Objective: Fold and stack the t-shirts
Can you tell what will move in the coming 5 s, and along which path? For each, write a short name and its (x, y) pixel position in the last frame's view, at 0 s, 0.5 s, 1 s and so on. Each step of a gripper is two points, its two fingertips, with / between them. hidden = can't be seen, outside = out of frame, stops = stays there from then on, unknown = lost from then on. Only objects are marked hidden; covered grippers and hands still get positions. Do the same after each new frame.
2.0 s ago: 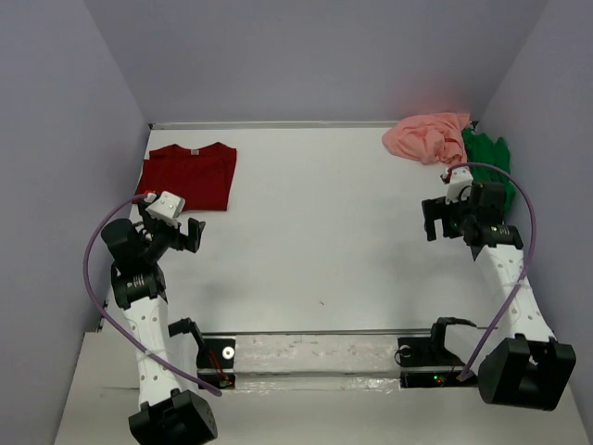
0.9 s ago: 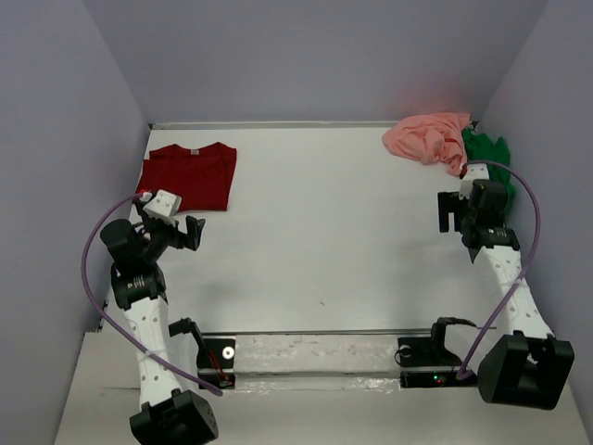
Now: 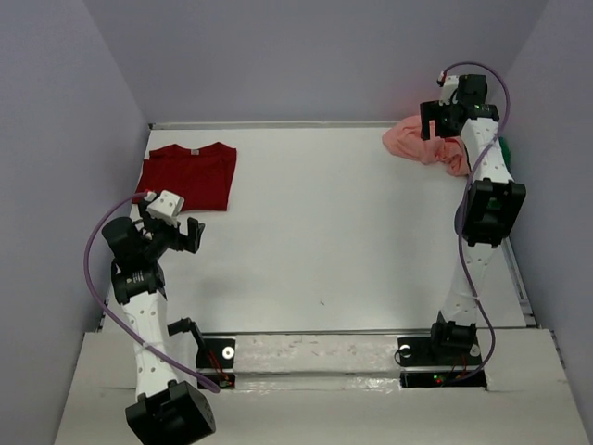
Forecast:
pink t-shirt: (431, 140) (431, 140) (430, 140) (421, 150) (349, 180) (319, 249) (317, 248) (316, 247) (314, 243) (313, 240) (317, 235)
robot's left gripper: (173, 211)/(202, 223) (169, 212)/(199, 223) (165, 214)/(195, 223) (162, 212)/(193, 222) (165, 208)/(197, 219) (167, 207)/(198, 220) (178, 207)/(206, 223) (180, 209)/(208, 225) (179, 208)/(207, 225) (180, 209)/(208, 225) (211, 207)/(227, 222)
robot's right gripper: (422, 136)/(448, 132) (414, 155)/(435, 152) (425, 158)/(426, 158) (420, 161)/(420, 161) (405, 141)/(406, 141) (386, 186)/(406, 171) (391, 234)/(403, 221) (385, 267)/(396, 256) (381, 259)/(382, 259) (378, 207)/(378, 207) (382, 203)/(382, 203)

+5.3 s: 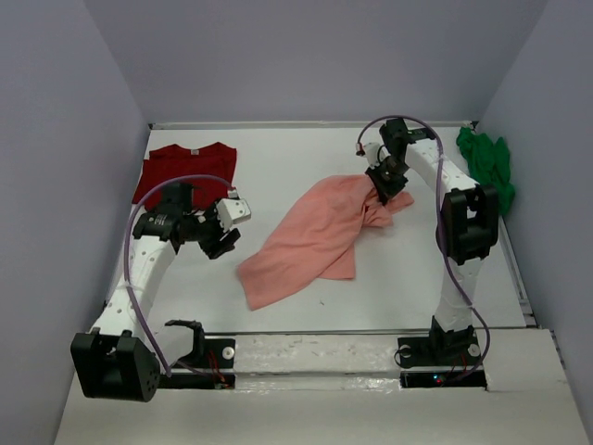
robot's left gripper: (226, 229)/(234, 248) (233, 263)/(233, 287) (259, 271)/(258, 294) (264, 278)/(263, 300) (261, 287)/(259, 309) (264, 299)/(263, 304) (264, 302)/(263, 303) (260, 296)/(259, 307) (261, 299)/(260, 310) (262, 304)/(261, 316) (263, 304)/(261, 315)
robot's right gripper: (382, 204)/(382, 204) (383, 207)/(383, 207) (384, 208)/(384, 208) (384, 210)/(384, 210) (385, 211)/(385, 211) stops

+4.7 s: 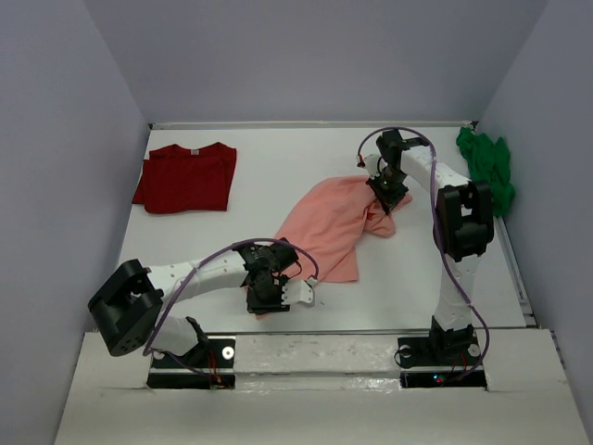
pink t-shirt: (321, 236) (321, 236) (321, 236) (321, 236) (323, 234) (323, 230) (313, 223) (309, 220) (309, 220) (309, 220) (300, 219)
robot's left gripper: (263, 303)/(262, 315) (263, 306)/(262, 314) (262, 310)/(262, 310) (261, 310)/(261, 310) (254, 282)/(254, 282) (233, 270)/(233, 270) (215, 244)/(215, 244) (205, 231)/(205, 231) stops
robot's right gripper: (386, 213)/(386, 213) (387, 215)/(387, 215) (387, 216)/(387, 216) (388, 216)/(388, 216) (385, 219)/(394, 213) (388, 212)/(402, 202) (390, 234)/(401, 226) (379, 245)/(389, 238) (372, 241)/(381, 235) (367, 250)/(375, 243) (368, 250)/(369, 249)

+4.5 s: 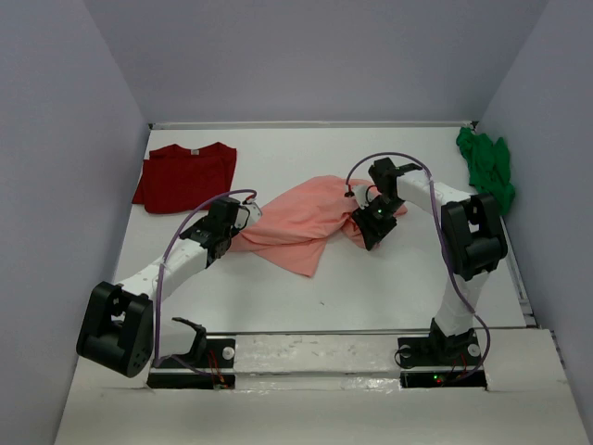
pink t-shirt: (309, 220) (300, 219) (290, 218) (289, 208) (300, 185) (296, 213) (295, 233) stops
robot's left gripper: (207, 228)/(207, 228) (207, 228)/(207, 228) (194, 211)/(194, 211) (156, 166)/(156, 166) (163, 156)/(163, 156) (166, 161)/(166, 161) (176, 168)/(176, 168) (182, 176)/(182, 176) (177, 198)/(177, 198) stops
robot's right gripper: (367, 250)/(375, 243) (368, 250)/(369, 249) (390, 234)/(390, 234) (442, 163)/(442, 163) (445, 136)/(445, 136) (441, 179)/(453, 173) (422, 203)/(432, 196) (372, 278)/(377, 268) (344, 296)/(346, 282) (336, 308)/(337, 297) (325, 303)/(326, 292)

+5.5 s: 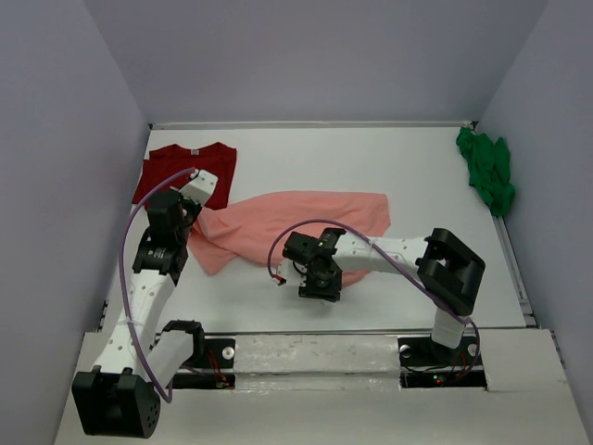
pink t-shirt: (295, 235) (295, 235) (295, 235) (289, 230) (304, 206) (328, 189) (362, 186) (351, 225) (336, 194) (323, 125) (356, 193)
robot's left gripper: (179, 200)/(179, 200) (181, 201)/(181, 201) (183, 202)/(183, 202) (184, 203)/(184, 203) (200, 179)/(200, 179) (211, 130)/(211, 130) (186, 154)/(186, 154) (182, 129)/(182, 129) (211, 137)/(211, 137) (201, 101)/(201, 101) (192, 168)/(192, 168)
robot's right gripper: (332, 302)/(333, 292) (330, 298)/(330, 287) (326, 288)/(326, 288) (349, 245)/(349, 245) (438, 162)/(438, 162) (431, 112)/(431, 112) (492, 121)/(492, 121) (505, 106)/(505, 106) (437, 120)/(437, 120) (457, 82)/(457, 82) (503, 137)/(503, 137)

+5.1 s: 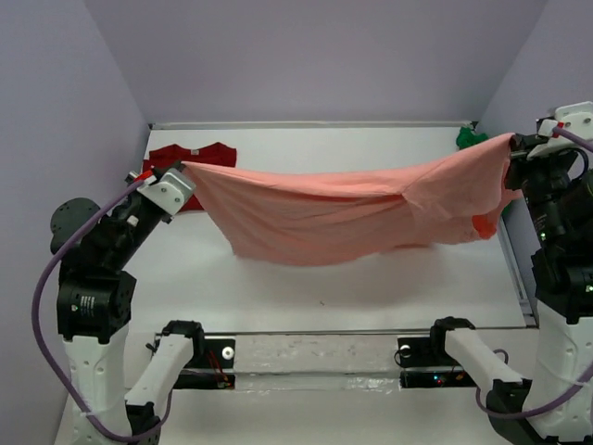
pink t-shirt: (363, 208) (346, 225) (351, 231) stops
robot's left gripper: (186, 158)/(186, 158) (214, 119)/(214, 119) (218, 150)/(239, 166) (193, 133)/(221, 156) (204, 224)/(215, 240) (214, 243)/(223, 261) (245, 249)/(248, 265) (243, 270)/(244, 288) (251, 281)/(251, 299) (249, 282)/(250, 300) (262, 274)/(263, 292)
robot's right gripper: (517, 129)/(517, 129) (469, 103)/(469, 103) (412, 147)/(440, 136) (443, 162)/(481, 149) (429, 245)/(460, 232) (425, 248)/(453, 237) (427, 248)/(455, 237) (429, 248)/(458, 238) (430, 253)/(458, 243) (439, 256)/(460, 250) (455, 252)/(472, 252)

